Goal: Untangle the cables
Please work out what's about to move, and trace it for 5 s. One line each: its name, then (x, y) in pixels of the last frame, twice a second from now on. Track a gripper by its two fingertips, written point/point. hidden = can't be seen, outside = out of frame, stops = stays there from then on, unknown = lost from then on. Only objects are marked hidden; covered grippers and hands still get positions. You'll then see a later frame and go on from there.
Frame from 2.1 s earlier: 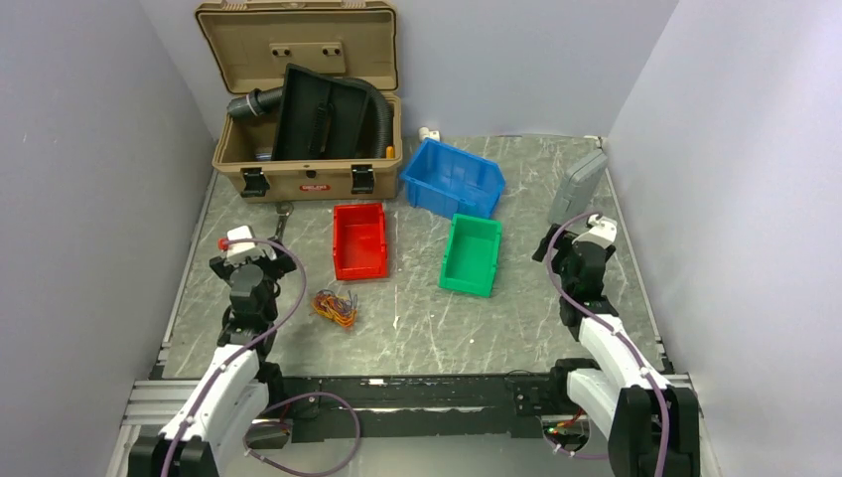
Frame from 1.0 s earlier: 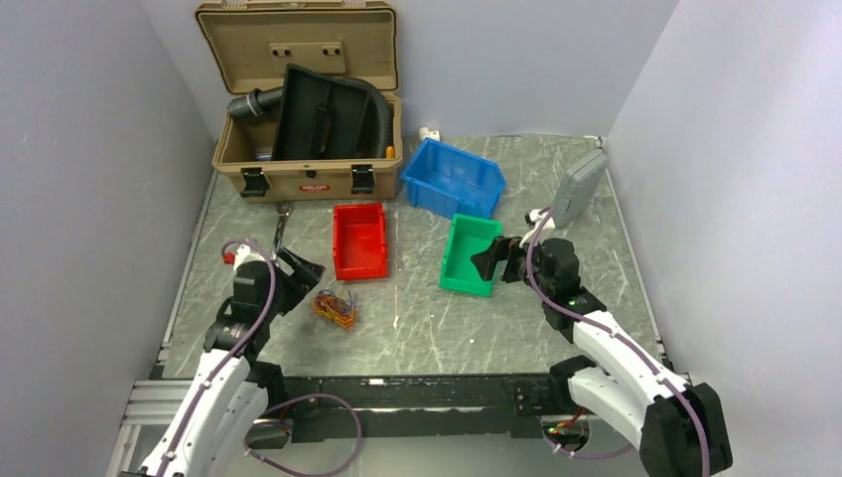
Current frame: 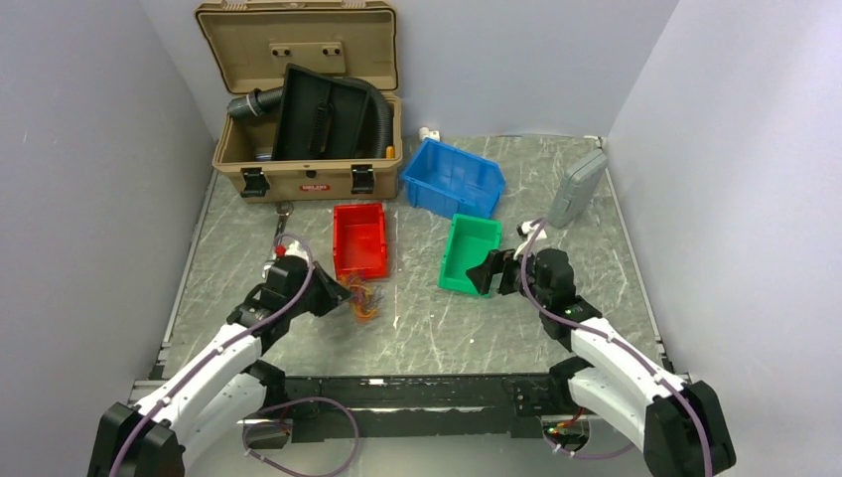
green plastic bin: (470, 254) (464, 254) (464, 254) (464, 254) (464, 254) (463, 254) (471, 257) (493, 263) (499, 263) stops
orange cable: (359, 298) (398, 296) (427, 298) (428, 288) (402, 304) (401, 304) (401, 304) (401, 304) (409, 303) (415, 300) (420, 298)
yellow cable: (360, 299) (399, 297) (427, 299) (427, 289) (400, 304) (399, 304) (399, 304) (399, 304) (408, 303) (415, 300) (419, 299)
thin dark cable: (363, 296) (402, 295) (431, 299) (431, 293) (412, 304) (412, 304) (412, 304) (412, 304) (416, 304) (420, 302) (427, 300)
thin dark cable: (360, 296) (399, 296) (427, 299) (416, 293) (398, 301) (397, 302) (397, 302) (397, 302) (407, 304) (414, 304) (416, 303)
robot's left gripper: (352, 294)/(352, 294) (407, 292)/(407, 292) (423, 295)/(423, 295) (387, 276)/(387, 276) (367, 290)/(367, 290) (366, 298)/(376, 302) (352, 301)/(374, 309) (348, 299)/(373, 307) (369, 300)/(395, 311) (384, 306)/(408, 317) (394, 306)/(416, 315)
robot's right gripper: (467, 271)/(495, 265) (443, 288)/(460, 275) (436, 297)/(436, 296) (487, 274)/(488, 274) (452, 290)/(474, 284) (452, 261)/(483, 263) (423, 229)/(458, 237) (476, 240)/(508, 254) (439, 254)/(471, 250) (422, 305)/(442, 299) (430, 304)/(431, 304)

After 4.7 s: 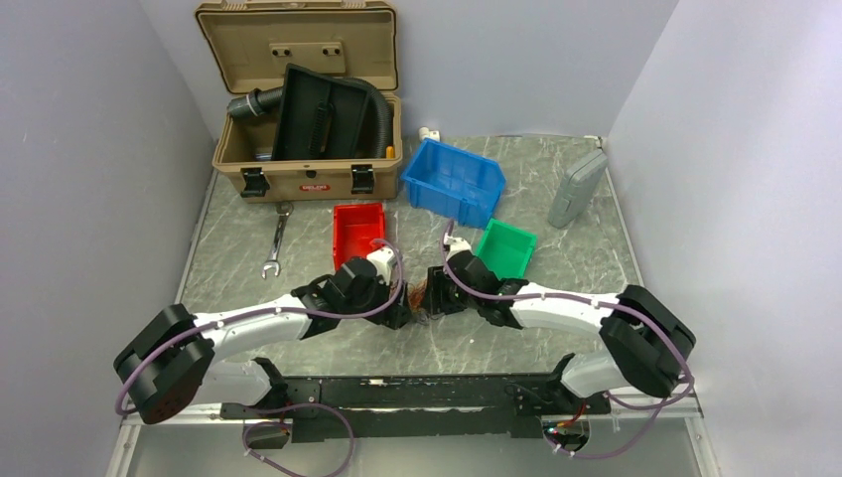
orange cable: (417, 298) (422, 298) (427, 298) (431, 298) (426, 305) (420, 312) (415, 319) (416, 320) (418, 323) (420, 324) (408, 323)
yellow cable: (417, 299) (421, 299) (424, 299) (427, 299) (420, 307) (413, 315) (406, 322) (409, 325) (413, 328) (417, 327) (406, 327)
thin dark cable: (422, 302) (431, 299) (440, 296) (448, 293) (446, 298) (443, 304) (440, 309) (440, 307) (441, 306) (441, 304) (432, 303)
robot's left gripper: (390, 306)/(412, 316) (398, 307)/(419, 316) (423, 308)/(423, 308) (390, 309)/(390, 309) (366, 308)/(396, 321) (401, 288)/(428, 309) (436, 303)/(450, 315) (441, 306)/(441, 306) (440, 306)/(440, 306) (442, 315)/(442, 315) (381, 287)/(381, 287)
robot's right gripper: (422, 302)/(436, 300) (433, 308)/(434, 308) (453, 306)/(453, 306) (499, 287)/(499, 287) (454, 300)/(480, 297) (457, 318)/(479, 317) (454, 318)/(468, 318) (461, 314)/(462, 314) (462, 309)/(483, 309) (455, 318)/(456, 318) (492, 304)/(492, 304)

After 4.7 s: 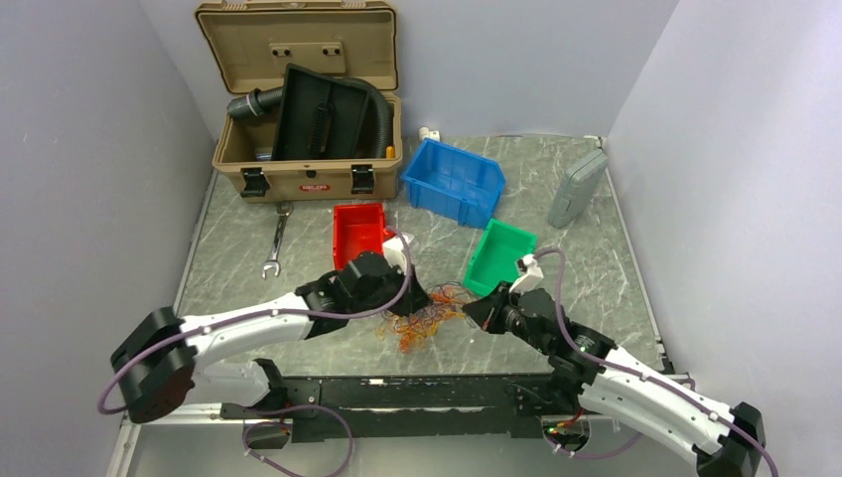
orange cable: (421, 323) (396, 324) (381, 324) (382, 325) (369, 321) (372, 320) (374, 322) (379, 318) (385, 313) (375, 323) (381, 322)
yellow cable: (418, 325) (394, 328) (380, 330) (382, 330) (370, 325) (372, 324) (374, 326) (381, 323) (389, 318) (379, 328) (385, 327)
thin dark cable: (439, 302) (425, 305) (412, 307) (402, 306) (395, 292) (397, 294) (400, 294) (407, 283) (437, 260) (460, 262) (460, 253)
thin dark cable: (416, 315) (395, 317) (382, 318) (383, 318) (370, 314) (373, 314) stops
robot's left gripper: (430, 298)/(430, 298) (360, 296)/(360, 296) (388, 306)/(389, 306) (391, 306)/(392, 306) (357, 291)/(357, 292) (369, 298)/(370, 299) (372, 305)/(372, 305) (360, 304)/(361, 304) (377, 295)/(377, 295) (318, 314)/(331, 313) (343, 287)/(378, 300)
robot's right gripper: (468, 306)/(468, 306) (501, 315)/(502, 316) (437, 315)/(458, 307) (409, 325)/(418, 317) (457, 299)/(457, 299) (434, 301)/(465, 305) (414, 289)/(432, 311) (440, 283)/(440, 283) (503, 230)/(503, 230) (555, 215)/(555, 215) (527, 211)/(528, 211)

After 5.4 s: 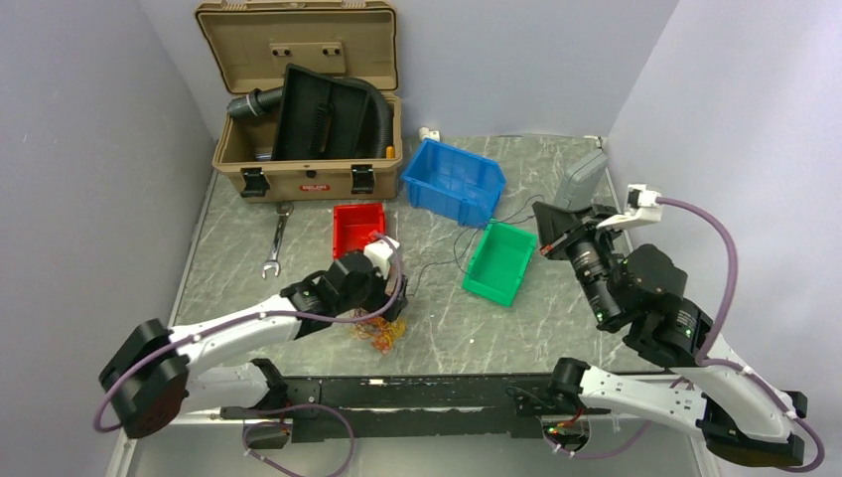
thin dark cable: (468, 242) (582, 219) (528, 220) (478, 210) (461, 159) (452, 164) (454, 182) stops
robot's left gripper: (378, 284)/(406, 301) (369, 309)/(383, 315) (360, 298)/(371, 302) (351, 295)/(363, 299) (350, 295)/(361, 298) (350, 298)/(362, 301) (347, 298)/(363, 303) (346, 301)/(374, 307) (350, 306)/(372, 311) (357, 312)/(367, 314) (361, 310)/(361, 310)
robot's right gripper: (535, 201)/(536, 201) (622, 184)/(623, 184) (560, 178)/(561, 178) (503, 155)/(504, 155) (499, 91)/(500, 91) (475, 107)/(476, 107) (453, 128)/(481, 129) (433, 201)/(459, 195) (404, 301)/(421, 291) (377, 327)/(392, 313) (382, 336)/(383, 335)

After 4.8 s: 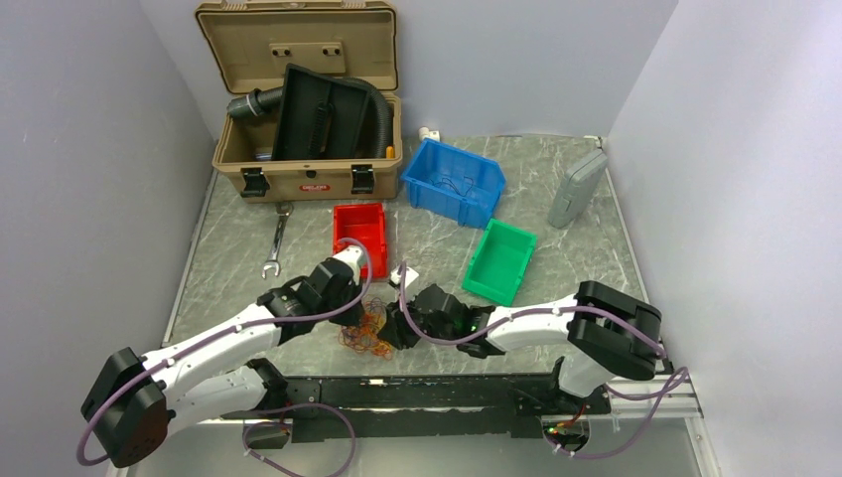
orange cable: (368, 331) (366, 327) (361, 315) (358, 316) (361, 316) (362, 316) (372, 314) (392, 311) (411, 306) (399, 294) (371, 281)
yellow cable: (375, 332) (374, 328) (368, 315) (363, 317) (366, 318) (367, 318) (375, 314) (393, 306) (414, 294) (446, 262) (505, 255)
thin dark cable: (364, 325) (362, 324) (359, 312) (357, 313) (359, 314) (359, 314) (369, 313) (388, 312) (405, 311) (395, 304) (371, 298)
robot's left gripper: (362, 312)/(362, 312) (349, 296)/(349, 296) (347, 293)/(347, 293) (348, 293)/(348, 293) (348, 292)/(348, 292) (348, 292)/(348, 292) (348, 293)/(350, 293) (357, 295)/(385, 305) (370, 305)/(394, 314) (375, 313)/(375, 313) (327, 297)/(327, 297)
robot's right gripper: (377, 336)/(382, 330) (411, 310)/(411, 310) (383, 321)/(406, 304) (366, 313)/(388, 299) (372, 295)/(394, 284) (371, 300)/(389, 293) (388, 300)/(389, 300) (409, 270)/(409, 270) (418, 268)/(419, 268) (482, 224)/(482, 224) (600, 217)/(600, 217)

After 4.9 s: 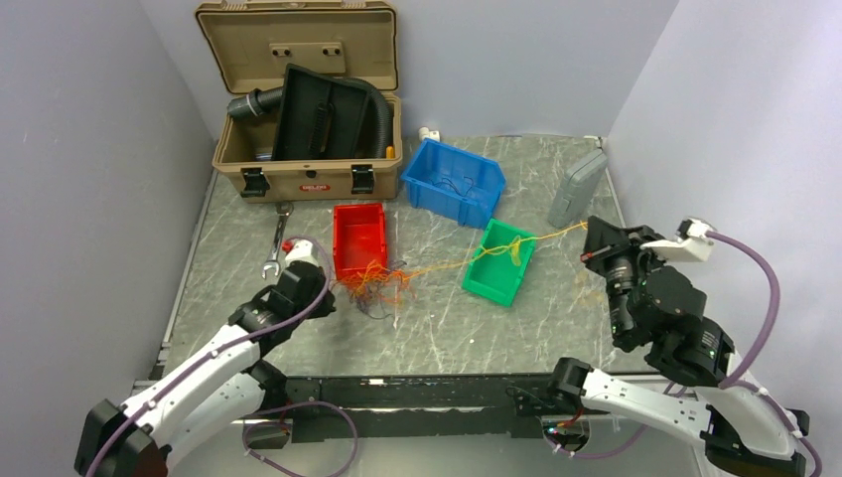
orange cable: (372, 281) (365, 283) (369, 288) (370, 304) stops
yellow cable: (507, 254) (493, 260) (475, 239) (468, 206) (502, 207) (495, 232) (485, 244) (487, 222) (499, 211) (500, 210) (498, 204)
thin dark cable: (372, 298) (363, 303) (363, 304) (368, 308) stops
robot's left gripper: (332, 297)/(332, 297) (322, 288)/(322, 288) (334, 284)/(369, 294) (388, 256)/(416, 274) (377, 301)/(393, 307) (361, 293)/(376, 299) (357, 297)/(373, 304) stops
robot's right gripper: (593, 215)/(593, 216) (569, 214)/(570, 215) (508, 197)/(509, 197) (497, 152)/(497, 152) (612, 107)/(613, 107) (503, 211)/(503, 211) (502, 199)/(503, 199) (531, 157)/(531, 157) (540, 142)/(541, 142) (526, 163)/(527, 163) (537, 143)/(537, 143)

